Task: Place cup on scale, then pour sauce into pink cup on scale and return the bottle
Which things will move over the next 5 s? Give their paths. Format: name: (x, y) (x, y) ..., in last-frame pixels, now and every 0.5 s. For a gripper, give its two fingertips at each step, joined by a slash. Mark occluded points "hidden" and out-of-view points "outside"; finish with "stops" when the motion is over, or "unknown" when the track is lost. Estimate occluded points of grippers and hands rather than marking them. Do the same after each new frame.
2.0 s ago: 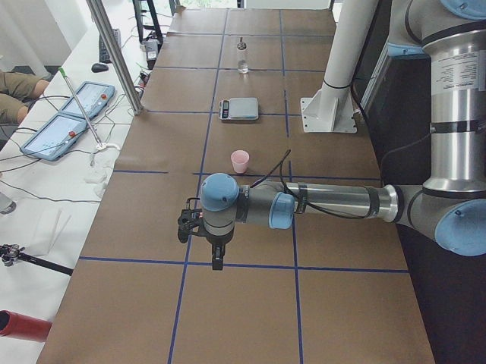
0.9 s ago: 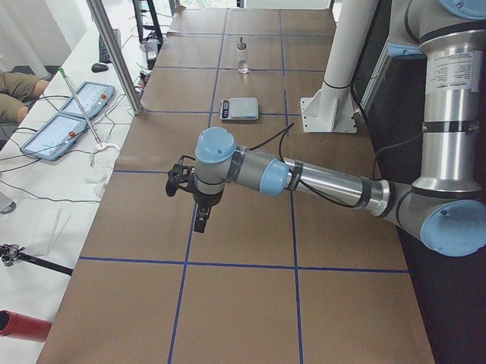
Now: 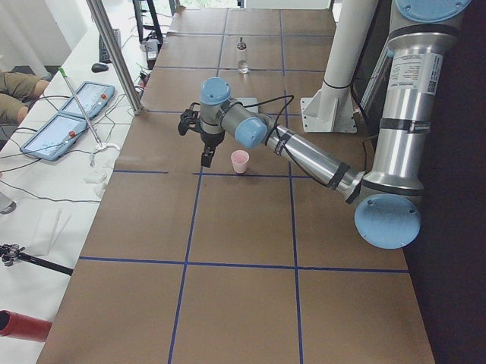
pink cup: (240, 162) (240, 162) (240, 162) (240, 162) (240, 162) (240, 160) (241, 158) (242, 147) (242, 119) (241, 103) (239, 96)
robot's left gripper: (207, 167)/(215, 147) (228, 159)/(227, 141) (238, 161)/(234, 144) (242, 171)/(237, 155) (245, 176)/(241, 160) (246, 174)/(243, 161) (244, 167)/(243, 165) (247, 156)/(247, 155) (246, 124)/(246, 123) (247, 100)/(247, 99) (245, 91)/(245, 90)

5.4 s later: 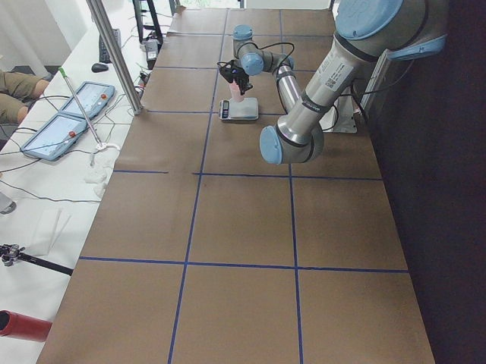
pink cup: (237, 91) (239, 94) (240, 98) stops
robot's left gripper: (243, 95)/(243, 95) (247, 99)/(246, 99) (247, 100)/(247, 100) (247, 101)/(246, 100) (249, 102)/(242, 94) (249, 94)/(240, 83) (249, 91)/(240, 77) (240, 99)/(234, 83) (230, 113)/(227, 97) (221, 130)/(222, 114) (220, 133)/(221, 117)
robot's right gripper: (240, 2)/outside (240, 2)/outside (240, 2)/outside (240, 2)/outside (239, 1)/outside outside outside (247, 6)/outside (252, 19)/(254, 14) (256, 26)/(256, 22) (259, 37)/(257, 31)

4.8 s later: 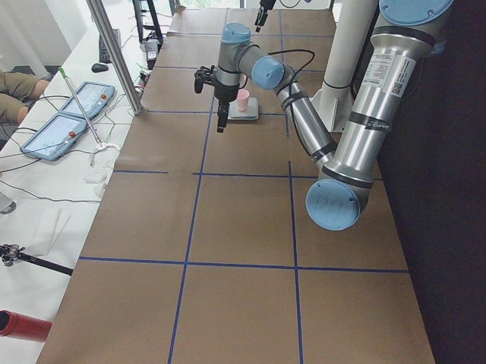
robot's left gripper: (220, 132)/(221, 116) (219, 134)/(221, 118) (211, 155)/(218, 139) (196, 192)/(212, 176) (191, 215)/(204, 195) (189, 223)/(202, 203) (190, 226)/(202, 206) (188, 224)/(201, 204) stops
robot's right gripper: (258, 33)/(257, 27) (257, 42)/(255, 35) (256, 45)/(254, 37) (254, 51)/(252, 43) (251, 58)/(250, 49) (249, 62)/(248, 53) (249, 64)/(248, 56) (248, 65)/(247, 56) (244, 67)/(243, 58) stops

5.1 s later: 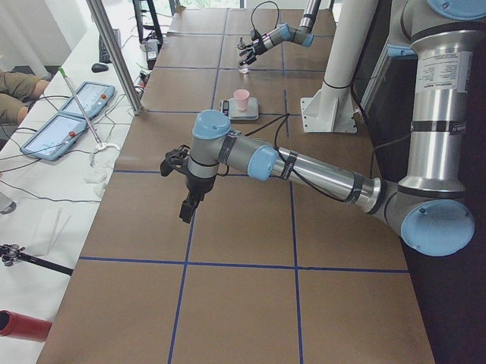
clear glass sauce bottle: (242, 58) (240, 54) (236, 48) (232, 41) (231, 45) (231, 49) (230, 52) (232, 55) (234, 57) (234, 60) (233, 61)
robot's left gripper: (187, 221)/(200, 201) (187, 217)/(200, 197) (188, 215)/(201, 195) (190, 222)/(202, 201) (195, 238)/(206, 216) (205, 253)/(217, 230) (207, 258)/(218, 235) (206, 258)/(218, 234) stops
robot's right gripper: (241, 65)/(240, 56) (238, 62)/(237, 56) (233, 54)/(233, 47) (228, 49)/(228, 41) (224, 49)/(222, 39) (223, 50)/(221, 38) (227, 62)/(225, 49) (230, 66)/(228, 53) (229, 61)/(228, 49) (228, 62)/(227, 51) (227, 66)/(226, 56)

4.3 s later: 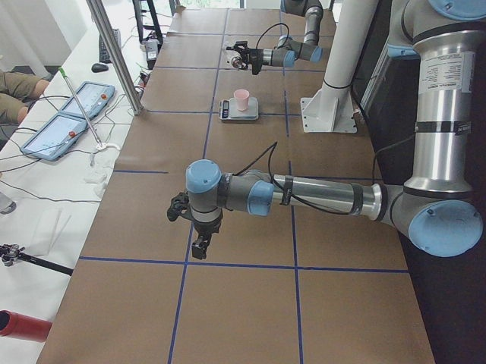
robot's left gripper: (203, 256)/(216, 233) (203, 256)/(215, 233) (202, 255)/(214, 232) (199, 257)/(211, 234) (197, 257)/(210, 234) (195, 255)/(207, 231) stops

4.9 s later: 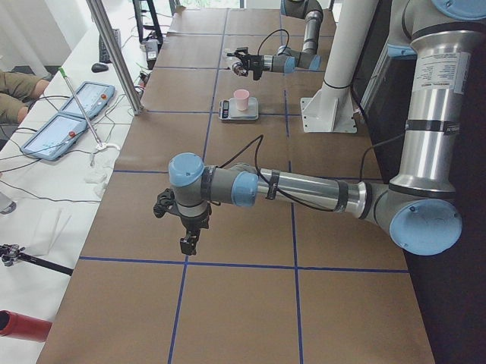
clear glass sauce bottle: (235, 63) (235, 61) (235, 59) (235, 58) (234, 56) (232, 54) (231, 52) (231, 52) (232, 53) stops
robot's left gripper: (193, 252)/(205, 229) (192, 250)/(204, 226) (191, 248)/(203, 224) (192, 240)/(204, 216) (194, 234)/(206, 211) (194, 233)/(206, 210) (194, 232)/(206, 209) (193, 229)/(205, 207) stops
robot's right gripper: (228, 68)/(228, 57) (229, 72)/(228, 59) (230, 71)/(229, 59) (231, 66)/(230, 55) (229, 60)/(228, 51) (224, 56)/(225, 49) (225, 57)/(228, 52) (227, 57)/(230, 51) (228, 58)/(231, 52) (229, 60)/(232, 53) (230, 61)/(233, 55)

